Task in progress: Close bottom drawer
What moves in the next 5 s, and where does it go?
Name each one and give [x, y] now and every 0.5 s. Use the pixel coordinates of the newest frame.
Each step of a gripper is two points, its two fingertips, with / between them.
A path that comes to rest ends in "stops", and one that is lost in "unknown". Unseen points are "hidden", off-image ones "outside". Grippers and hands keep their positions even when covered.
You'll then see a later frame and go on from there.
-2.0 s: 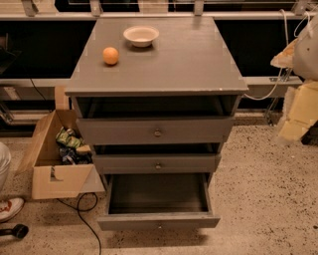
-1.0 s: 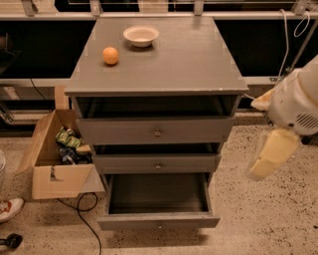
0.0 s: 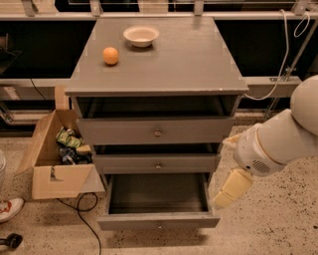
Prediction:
robot gripper with yellow fingers: [224, 142]/[216, 207] [216, 148]/[211, 211] [194, 166]/[195, 223] [183, 180]/[188, 232] [178, 190]/[183, 238] [184, 193]/[189, 238] [190, 196]/[194, 238] [195, 205]/[199, 239] [197, 218]/[199, 234] [198, 227]/[200, 231] [198, 229]/[200, 232]

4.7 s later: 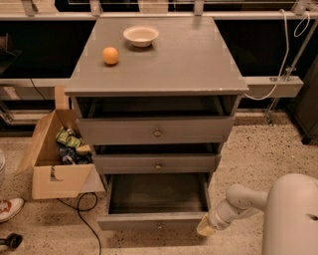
grey wooden drawer: [158, 200] [158, 200] [158, 200] [158, 200] [158, 198] [158, 194] [158, 191] [158, 187] [158, 185] [158, 184] [158, 182]
robot gripper with yellow fingers: [198, 228]/[200, 232] [198, 229]/[200, 232] [197, 228]/[198, 232] [194, 226]/[195, 230] [191, 222]/[192, 226] [188, 215]/[189, 219] [181, 212]/[182, 216] [175, 210]/[176, 213] [176, 208]/[177, 211] [178, 205]/[179, 209] [180, 200]/[180, 204]

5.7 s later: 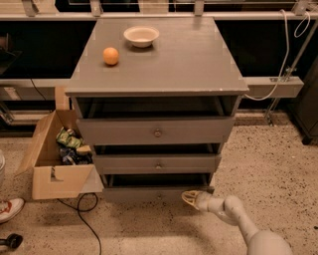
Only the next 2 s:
robot gripper with yellow fingers: [182, 193]/[183, 197] [184, 190]/[184, 193] [184, 187]/[185, 190] [187, 187]/[187, 190] [191, 189]/[191, 193]

